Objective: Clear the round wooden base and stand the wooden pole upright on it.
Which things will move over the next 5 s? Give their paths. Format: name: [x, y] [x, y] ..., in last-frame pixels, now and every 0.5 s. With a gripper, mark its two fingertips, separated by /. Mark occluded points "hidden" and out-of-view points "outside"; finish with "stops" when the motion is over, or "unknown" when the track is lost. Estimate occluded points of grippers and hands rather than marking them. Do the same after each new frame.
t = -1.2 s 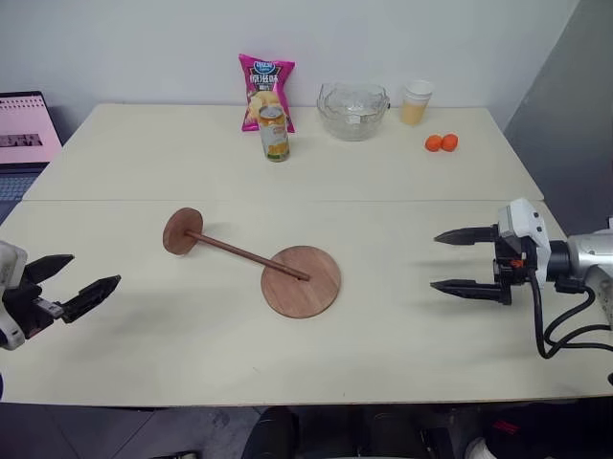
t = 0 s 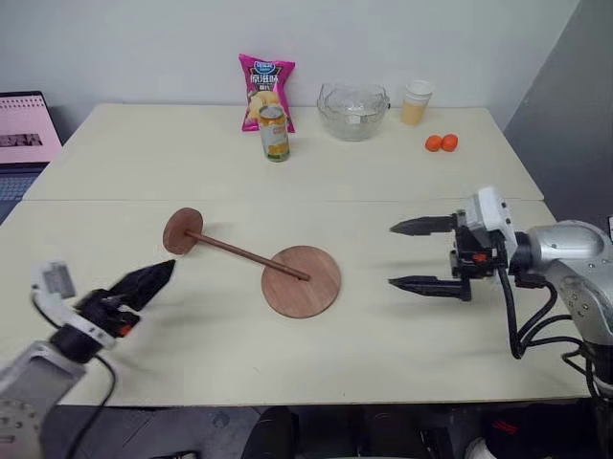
wooden pole with round disc: [230, 246] [230, 246] [230, 246] [230, 246] [230, 246] [230, 244] [227, 239] [229, 212] [262, 177] [306, 182] [311, 187]
left gripper: [175, 259]/[171, 274] [211, 235]/[205, 261] [213, 225]/[210, 253] [213, 222]/[210, 252] [223, 223]/[220, 248] [230, 226]/[227, 244] [226, 229]/[225, 241] [234, 205]/[236, 214] [273, 178]/[279, 183] [313, 187]/[320, 193] [318, 194]/[324, 200]
right gripper: [389, 229]/[388, 280] [378, 228]/[381, 285] [379, 232]/[384, 290] [381, 232]/[387, 291] [381, 233]/[387, 293] [380, 234]/[386, 294] [379, 233]/[384, 292] [379, 229]/[382, 288] [379, 235]/[376, 290] [381, 255]/[372, 304] [382, 256]/[372, 305]

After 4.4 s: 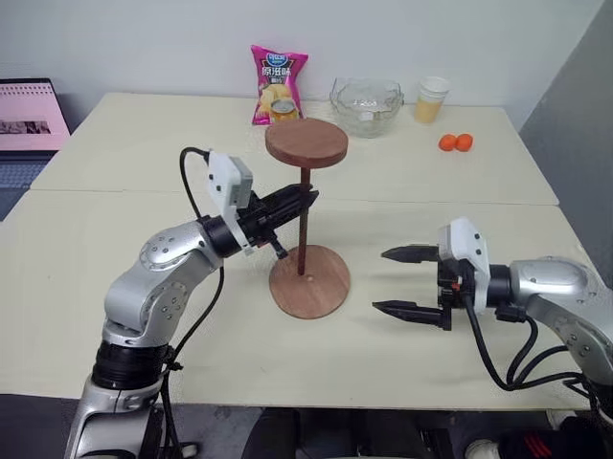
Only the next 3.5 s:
wooden pole with round disc: [306, 181] [310, 186] [313, 191] [310, 197] [307, 202] [302, 202] [296, 202] [290, 202]
left gripper: [312, 186]/[319, 191] [317, 192]/[323, 199] [320, 199]/[326, 206] [318, 204]/[323, 211] [315, 209]/[321, 217] [310, 215]/[321, 229] [304, 224]/[321, 245] [298, 232]/[322, 261]

